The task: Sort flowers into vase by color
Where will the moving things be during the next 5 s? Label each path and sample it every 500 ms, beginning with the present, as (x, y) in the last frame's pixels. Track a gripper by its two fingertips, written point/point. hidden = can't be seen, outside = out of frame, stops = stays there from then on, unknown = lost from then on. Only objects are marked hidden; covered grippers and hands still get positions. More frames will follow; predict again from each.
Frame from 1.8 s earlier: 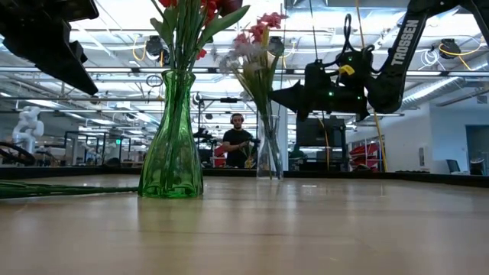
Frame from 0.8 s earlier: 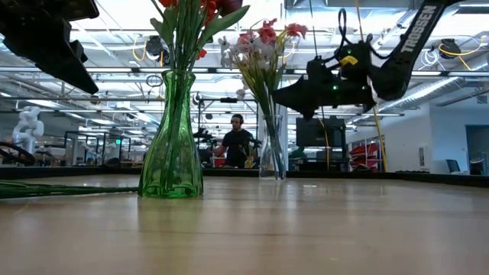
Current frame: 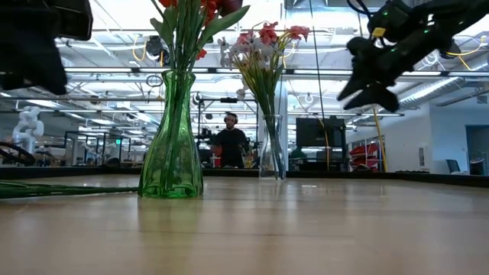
red poppy bunch: (34, 189) (34, 189) (34, 189) (34, 193) (34, 146) (44, 122) (92, 115) (160, 147) (167, 165) (174, 158) (164, 114)
robot's left gripper: (66, 92)/(66, 84) (9, 106)/(10, 96) outside outside outside outside (74, 74)/(74, 74) (199, 132)/(199, 132) (200, 125)/(200, 125) (196, 121)/(196, 121) (210, 104)/(210, 104)
robot's right gripper: (334, 100)/(340, 108) (376, 108)/(380, 113) (381, 95)/(383, 98) (394, 112)/(396, 115) (389, 99)/(391, 104) (445, 125)/(445, 126) outside (457, 88)/(455, 88) (403, 96)/(369, 92) (325, 153)/(291, 129) (275, 154)/(262, 139)

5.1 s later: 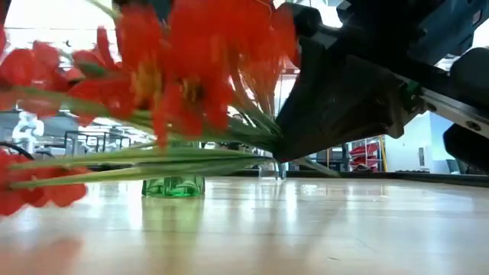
red poppy bunch: (160, 103) (176, 95) (183, 108) (190, 120) (203, 136) (238, 164) (293, 173) (313, 154) (320, 120) (362, 64) (401, 19)
robot's left gripper: (211, 105)/(212, 102) (253, 69)/(256, 62) (267, 70)/(270, 63) (273, 68)/(287, 44) (269, 86)/(299, 40) outside (149, 5)/outside (82, 72)/(63, 57) (108, 119)/(92, 111) (132, 117)/(119, 109) (139, 92)/(129, 83)
robot's right gripper: (276, 154)/(268, 146) (281, 156)/(280, 155) (309, 177)/(308, 176) (318, 180)/(317, 179) (319, 181)/(318, 180) (349, 199)/(348, 198) (392, 195)/(391, 195) (423, 192)/(422, 191) (371, 145)/(371, 145) (391, 66)/(391, 67) outside

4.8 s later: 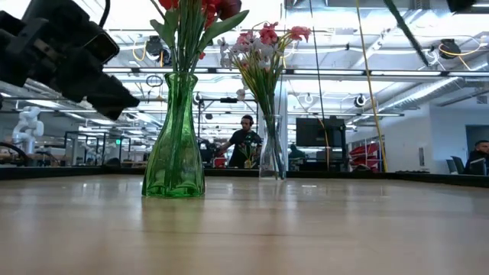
red poppy bunch: (401, 19) hidden hidden (186, 15) (186, 27) (188, 43) (192, 52) (196, 56) (200, 60) (206, 63) (206, 63)
green glass vase: (176, 142) (176, 142) (176, 142) (176, 142) (181, 142) (187, 143) (192, 143) (195, 142) (198, 142) (202, 143) (202, 143)
red flowers with broad leaves: (187, 55) (187, 55) (187, 55) (187, 55) (189, 57) (193, 58) (198, 57) (201, 57) (205, 57) (211, 57) (212, 57)
robot's left gripper: (137, 102)/(126, 93) (137, 92)/(127, 83) (136, 91)/(126, 82) (131, 82)/(119, 70) (128, 80)/(116, 67) stops
robot's right gripper: outside outside outside outside outside (180, 23)/(180, 23) (182, 50)/(182, 50) (182, 52)/(185, 55) (186, 43)/(193, 51) (209, 47)/(215, 55) (250, 51)/(252, 60)

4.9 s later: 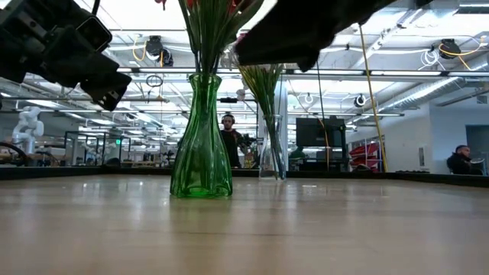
robot's left gripper: (129, 79)/(116, 67) (127, 54)/(114, 40) (119, 44)/(106, 33) (117, 42)/(104, 31) (122, 61)/(112, 52) (122, 61)/(112, 52) stops
robot's right gripper: (234, 51)/(237, 60) (327, 62)/(325, 72) (372, 78)/(372, 80) (376, 80)/(376, 80) (375, 80)/(375, 80) (363, 100)/(363, 100) (321, 135)/(321, 135) (337, 107)/(337, 107) (346, 79)/(346, 79) (361, 65)/(361, 65) (374, 58)/(374, 58)

